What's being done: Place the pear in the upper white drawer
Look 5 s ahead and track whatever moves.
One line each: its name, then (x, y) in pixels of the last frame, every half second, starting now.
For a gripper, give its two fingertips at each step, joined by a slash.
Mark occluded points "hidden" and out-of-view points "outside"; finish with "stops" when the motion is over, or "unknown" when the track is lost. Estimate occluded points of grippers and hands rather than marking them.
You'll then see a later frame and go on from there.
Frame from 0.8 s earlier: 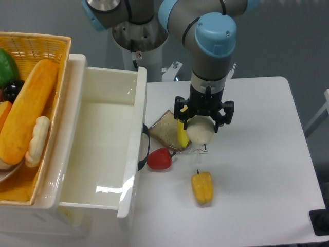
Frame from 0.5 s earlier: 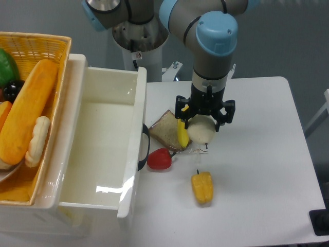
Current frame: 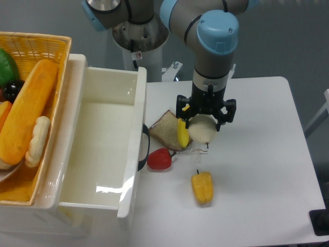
pale cream pear: (203, 129) (201, 129) (201, 126) (195, 118) (189, 109) (155, 110) (131, 111) (123, 112) (106, 127) (80, 154) (60, 165)
gripper: (210, 130)/(194, 129) (209, 131)/(192, 129) (209, 127)/(193, 126) (211, 124)/(193, 125) (198, 110)/(181, 111) (158, 112)/(140, 112) (140, 114)/(121, 113) (134, 114)/(112, 112) (135, 115)/(104, 111) (135, 116)/(100, 112) (152, 118)/(118, 116)

